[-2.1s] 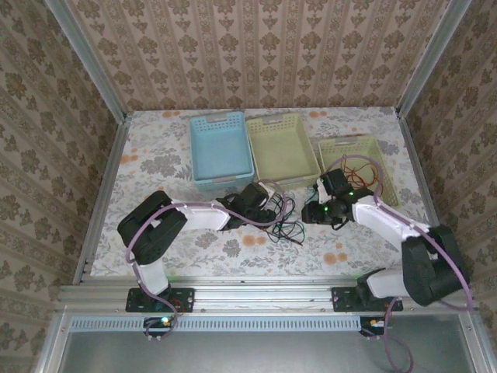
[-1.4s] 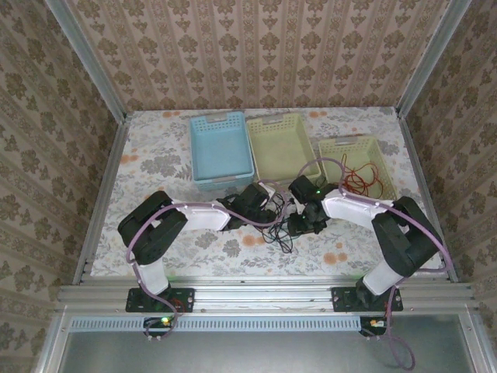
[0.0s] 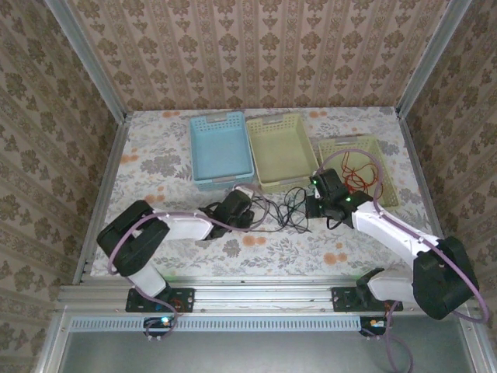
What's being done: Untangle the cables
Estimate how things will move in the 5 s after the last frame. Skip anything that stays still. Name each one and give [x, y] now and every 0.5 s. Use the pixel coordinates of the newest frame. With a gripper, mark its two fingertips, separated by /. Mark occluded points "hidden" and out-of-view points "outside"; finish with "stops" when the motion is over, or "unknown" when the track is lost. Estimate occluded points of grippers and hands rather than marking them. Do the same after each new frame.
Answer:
short green cable: [297, 212] [297, 215] [296, 214] [293, 215] [292, 214] [297, 211] [309, 205] [320, 199] [328, 199] [334, 204] [334, 206]
short green cable: [253, 208] [256, 210] [262, 210] [262, 210] [262, 210] [261, 209] [256, 207] [252, 206] [245, 204] [238, 202] [236, 202]
black cable: [262, 212] [266, 213] [266, 214] [266, 214] [266, 214] [265, 214] [263, 212] [261, 210] [255, 209] [247, 208] [245, 208]
robot's left gripper: [243, 212]/[249, 214] [262, 215]/[279, 229] [272, 212]/[279, 217] [265, 213]/[266, 213] [265, 213]/[266, 214] [264, 213]/[265, 213] [262, 211]/[263, 212] [254, 209]/[255, 209] [238, 207]/[239, 207] [231, 207]/[232, 207] [231, 208]/[231, 208]
robot's right gripper: [311, 205]/[311, 205] [301, 206]/[301, 206] [302, 209]/[303, 208] [304, 218]/[316, 217] [300, 217]/[312, 217] [308, 217]/[309, 217] [325, 203]/[326, 203] [339, 191]/[340, 191] [357, 182]/[358, 182] [348, 172]/[349, 172] [337, 193]/[348, 195]

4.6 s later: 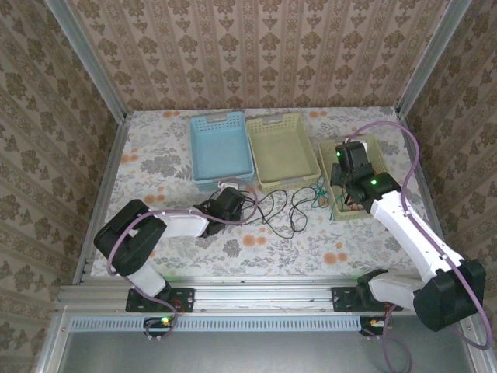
short green cable: [335, 204] [334, 206] [332, 208] [334, 204] [317, 189] [287, 166] stops
robot's left gripper: [230, 207]/[231, 207] [231, 208]/[232, 208] [232, 208]/[233, 208] [234, 208]/[234, 208] [234, 208]/[235, 208] [237, 208]/[238, 208] [225, 201]/[244, 205] [203, 187]/[230, 188] [226, 194]/[252, 202] [237, 195]/[262, 205] [236, 195]/[261, 205]
robot's right gripper: [346, 170]/[347, 170] [336, 195]/[346, 197] [337, 196]/[341, 197] [343, 192]/[343, 192] [333, 170]/[333, 170] [294, 147]/[304, 150] [306, 179]/[317, 181] [312, 200]/[323, 202] [313, 199]/[324, 200] [316, 199]/[326, 201] [317, 203]/[327, 205]

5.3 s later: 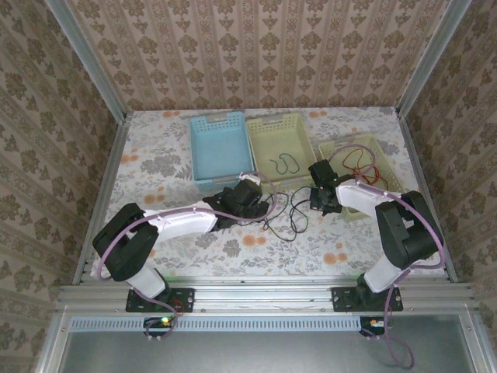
long green cable: [321, 195] [321, 195] [315, 188] [309, 194] [310, 197] [311, 197] [313, 198] [312, 202] stops
black cable: [245, 210] [245, 210] [238, 211] [242, 214] [243, 217] [243, 222] [248, 236] [250, 241] stops
robot's left gripper: [236, 195]/[261, 205] [237, 195]/[262, 205] [234, 187]/[258, 196] [236, 191]/[258, 205] [226, 205]/[246, 224] [215, 217]/[228, 242] [240, 231]/[252, 253] [245, 199]/[262, 215] [206, 173]/[233, 177] [191, 177]/[219, 174] [221, 180]/[249, 185]
robot's right gripper: [320, 205]/[324, 205] [321, 205]/[322, 205] [311, 195]/[312, 195] [301, 193]/[301, 193] [302, 191]/[303, 191] [304, 189]/[305, 189] [311, 188]/[311, 188] [295, 200]/[304, 200] [270, 251]/[278, 240] [257, 273]/[262, 260] [271, 242]/[280, 231]

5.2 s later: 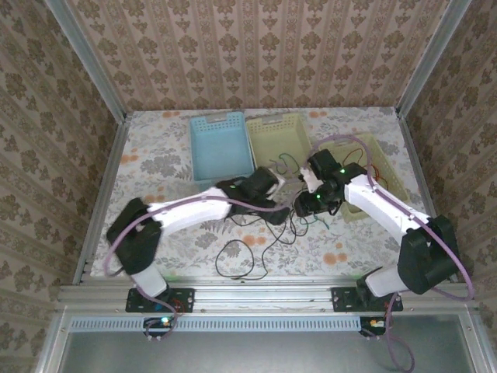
long green cable: [313, 207] [315, 206] [315, 206] [313, 193] [306, 187] [304, 188] [304, 187] [302, 177] [269, 167] [223, 161] [243, 155]
robot's left gripper: [260, 197]/[283, 212] [287, 201]/[303, 221] [292, 203]/[304, 216] [276, 195]/[290, 206] [284, 186]/[298, 197] [292, 181]/[301, 188] [294, 179]/[294, 179] [255, 161]/[255, 161] [225, 149]/[225, 149] [185, 138]/[185, 138] [219, 144]/[219, 144]
robot's right gripper: [299, 212]/[312, 209] [312, 219]/[326, 219] [320, 218]/[320, 218] [320, 193]/[320, 193] [310, 187]/[311, 187] [305, 193]/[306, 193] [309, 190]/[310, 190] [337, 188]/[338, 188] [336, 188]/[337, 188] [341, 190]/[341, 190] [308, 182]/[309, 182]

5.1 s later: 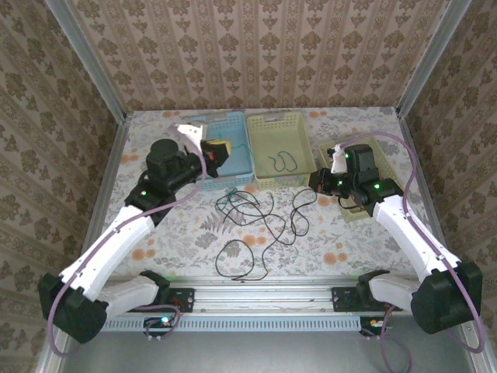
long green cable: [247, 154] [271, 136] [277, 136] [284, 142] [292, 147] [296, 151] stops
short green cable: [236, 202] [236, 202] [236, 202] [236, 202] [236, 202] [236, 202] [236, 202] [236, 202] [236, 202] [236, 202] [249, 197]
robot's left gripper: [227, 143]/[228, 143] [232, 112]/[232, 113] [247, 125]/[247, 125] [264, 138]/[264, 138] [269, 151]/[272, 152] [258, 126]/[277, 128] [218, 182]/[236, 185] [225, 194]/[237, 197] [226, 192]/[234, 194] [235, 194]/[235, 194] [247, 174]/[247, 174]
robot's right gripper: [308, 181]/[309, 181] [321, 182]/[322, 183] [324, 185]/[324, 185] [323, 188]/[324, 188] [323, 188]/[324, 188] [315, 190]/[317, 190] [288, 197]/[291, 196] [292, 192]/[295, 192] [296, 190]/[299, 190] stops

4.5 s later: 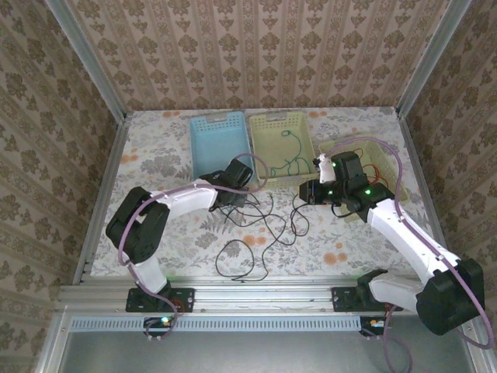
short green cable: [236, 202] [249, 197] [261, 192] [266, 191] [268, 191] [272, 184] [279, 170] [283, 162] stops
black cable: [273, 215] [275, 217] [278, 218] [278, 218] [278, 218] [278, 218] [278, 218] [278, 218] [277, 219] [276, 219] [268, 169]
robot's left gripper: [235, 194]/[235, 194] [248, 173]/[248, 173] [267, 175]/[267, 175] [270, 175]/[270, 175] [268, 174]/[268, 174] [257, 172]/[264, 175] [245, 174]/[261, 180] [250, 215]/[264, 226] [248, 217]/[264, 229] [248, 210]/[265, 222] [245, 208]/[262, 218]
robot's right gripper: [299, 191]/[301, 191] [296, 192]/[299, 192] [283, 186]/[288, 186] [276, 185]/[281, 185] [283, 178]/[283, 178] [299, 169]/[299, 169] [298, 150]/[299, 150] [295, 154]/[304, 158] [292, 208]/[304, 206] [307, 231]/[317, 229] [313, 204]/[314, 204]

